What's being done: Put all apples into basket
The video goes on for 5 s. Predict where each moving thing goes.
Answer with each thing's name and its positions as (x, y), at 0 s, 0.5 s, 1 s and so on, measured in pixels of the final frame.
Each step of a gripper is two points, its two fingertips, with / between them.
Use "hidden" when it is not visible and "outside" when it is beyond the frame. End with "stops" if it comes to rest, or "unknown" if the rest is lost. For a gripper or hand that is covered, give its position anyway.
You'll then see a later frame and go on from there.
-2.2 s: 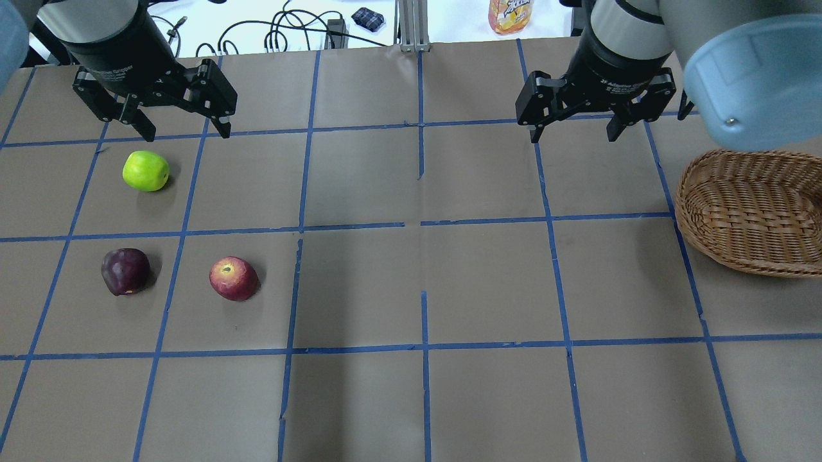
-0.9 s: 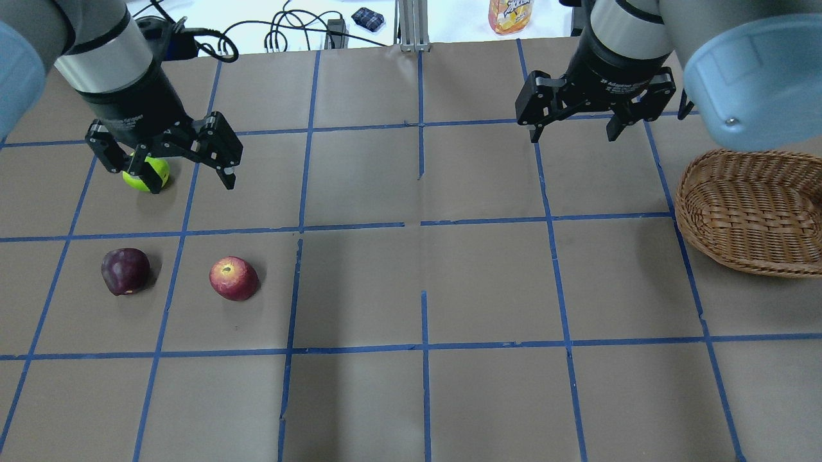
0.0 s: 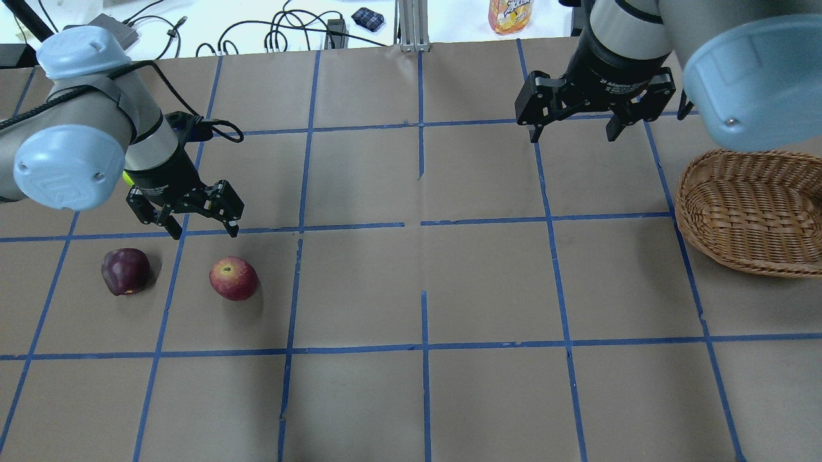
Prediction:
red apple: (234, 278) (234, 278) (234, 278) (234, 278) (255, 264) (299, 236) (405, 211) (429, 216) (422, 209) stops
robot's left gripper: (183, 235)/(235, 232) (189, 251)/(238, 247) (202, 268)/(249, 264) (212, 283)/(258, 279) (218, 279)/(256, 275) (297, 238)/(334, 226) (392, 220)/(427, 204) (413, 226)/(453, 209) (325, 198)/(371, 187) (169, 196)/(220, 192) (96, 239)/(143, 234)
robot's right gripper: (536, 137)/(606, 136) (536, 137)/(606, 136) (536, 138)/(606, 136) (536, 138)/(606, 136) (536, 138)/(606, 136) (536, 138)/(606, 136) (538, 138)/(609, 137) (539, 140)/(609, 139) (537, 138)/(607, 137) (515, 138)/(580, 137) (433, 159)/(485, 162)

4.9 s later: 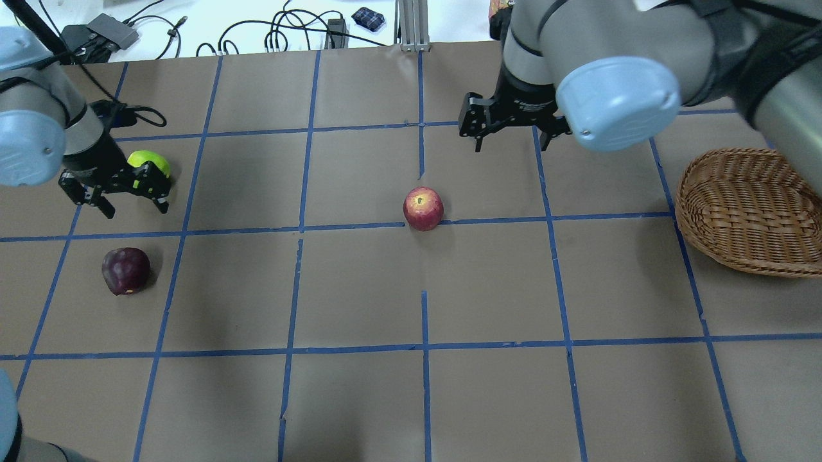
red apple: (423, 208) (423, 208) (423, 208) (423, 208) (423, 207) (521, 167) (686, 158) (783, 175) (810, 188) (763, 191) (749, 205)
dark purple apple: (126, 271) (126, 271) (132, 272) (126, 275) (127, 274) (179, 247) (305, 200) (385, 192) (415, 199) stops
robot's left gripper: (103, 226)/(151, 221) (99, 256)/(144, 251) (110, 268)/(153, 263) (108, 272)/(150, 268) (113, 271)/(150, 268) (157, 249)/(194, 244) (277, 200)/(316, 190) (369, 188)/(406, 174) (400, 202)/(437, 189) (349, 175)/(392, 161) (209, 143)/(254, 134)
robot's right gripper: (455, 153)/(511, 154) (410, 175)/(457, 179) (408, 194)/(453, 197) (406, 201)/(449, 203) (409, 198)/(446, 199) (509, 152)/(549, 154) (672, 147)/(714, 144) (780, 165)/(821, 156) (803, 182)/outside (799, 175)/outside (698, 149)/(749, 145)

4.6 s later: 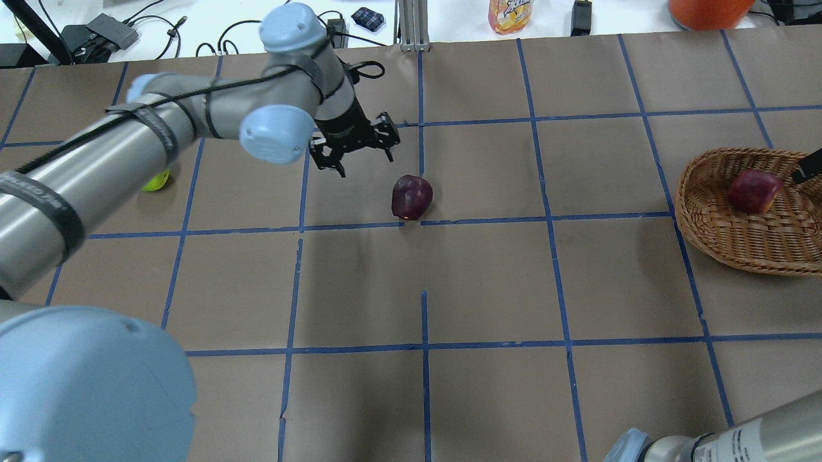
red apple: (754, 191) (748, 208) (742, 225) (740, 232) hidden hidden hidden hidden (740, 232) stops
dark purple apple: (411, 196) (413, 197) (414, 197) (415, 198) (415, 198) (415, 198) (416, 196) (446, 177) (582, 158) (732, 163) (772, 179)
green apple: (146, 171) (146, 171) (146, 171) (146, 171) (146, 171) (147, 169) (161, 156) (222, 141) (334, 152) (406, 178) (420, 192)
robot's left gripper: (331, 168)/(375, 153) (186, 144)/(231, 136) (117, 144)/(159, 150) (120, 156)/(159, 163) (128, 166)/(167, 172) (134, 171)/(167, 176) (142, 149)/(173, 153) (221, 142)/(253, 139) (327, 151)/(361, 145) (398, 186)/(432, 180) (400, 197)/(440, 189)
robot's right gripper: (791, 170)/outside (674, 148)/(726, 145) (523, 144)/(574, 153) (422, 138)/(466, 152) (400, 161)/(444, 172) (402, 186)/(444, 195) (403, 194)/(442, 202) (431, 168)/(470, 174) (578, 152)/(620, 149) (727, 161)/(769, 153) (772, 188)/(814, 179)

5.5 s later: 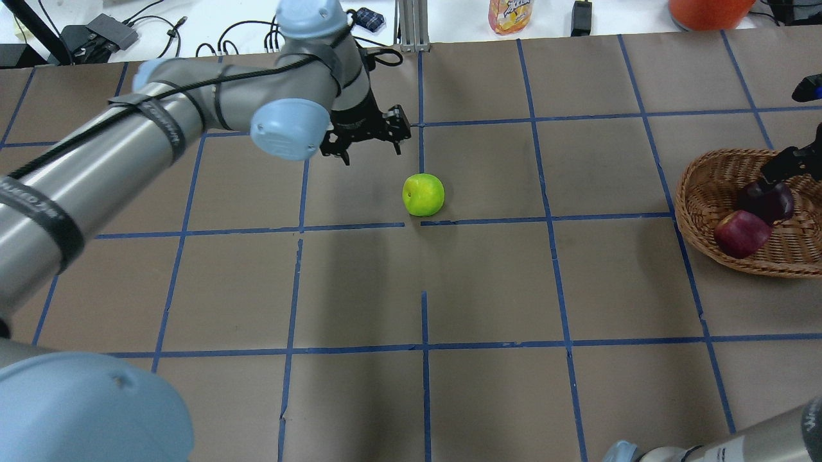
green apple: (423, 195) (423, 195) (423, 195) (423, 195) (423, 195) (423, 195) (423, 194) (440, 179) (505, 157) (643, 157) (809, 167)
robot's left gripper: (353, 162)/(399, 152) (237, 144)/(294, 141) (172, 137)/(243, 138) (170, 127)/(239, 125) (171, 121)/(240, 120) (168, 121)/(238, 120) (168, 121)/(237, 120) (168, 119)/(238, 118) (153, 112)/(224, 110) (142, 129)/(213, 125) (153, 140)/(223, 137)
robot's right gripper: (765, 183)/(814, 173) (663, 158)/(715, 152) (510, 151)/(562, 155) (420, 158)/(468, 165) (404, 183)/(449, 187) (404, 188)/(448, 191) (409, 193)/(447, 196) (421, 176)/(457, 180) (532, 148)/(571, 147) (693, 146)/(736, 140) (807, 165)/outside

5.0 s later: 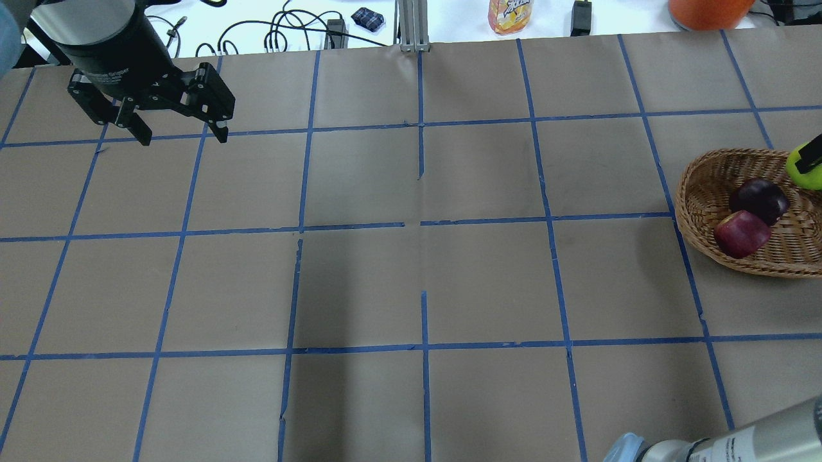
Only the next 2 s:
green apple: (809, 167) (819, 194) (821, 204) stops
robot's right gripper: (806, 165)/outside outside (812, 145)/outside (714, 120)/(787, 122) (586, 123)/(660, 132)

